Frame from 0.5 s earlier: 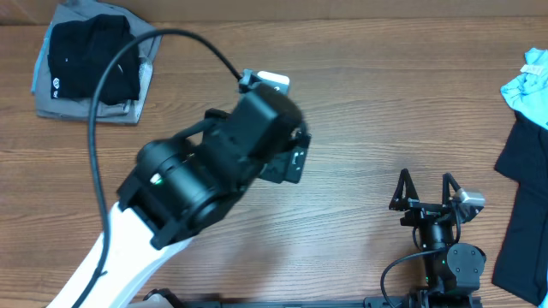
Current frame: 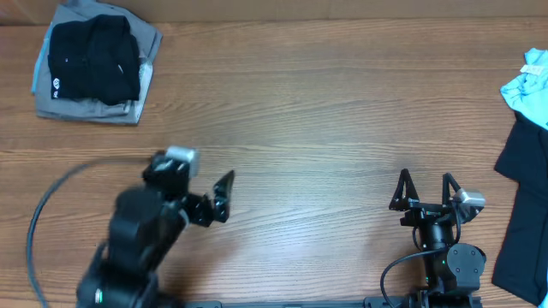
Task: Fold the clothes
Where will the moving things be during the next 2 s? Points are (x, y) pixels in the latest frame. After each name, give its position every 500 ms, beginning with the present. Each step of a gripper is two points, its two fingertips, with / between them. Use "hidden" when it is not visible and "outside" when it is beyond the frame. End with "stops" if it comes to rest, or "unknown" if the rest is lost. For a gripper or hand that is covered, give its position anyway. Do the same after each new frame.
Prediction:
robot's left gripper: (181, 161)/(228, 171) (143, 170)/(191, 172) (133, 183)/(179, 179) stops

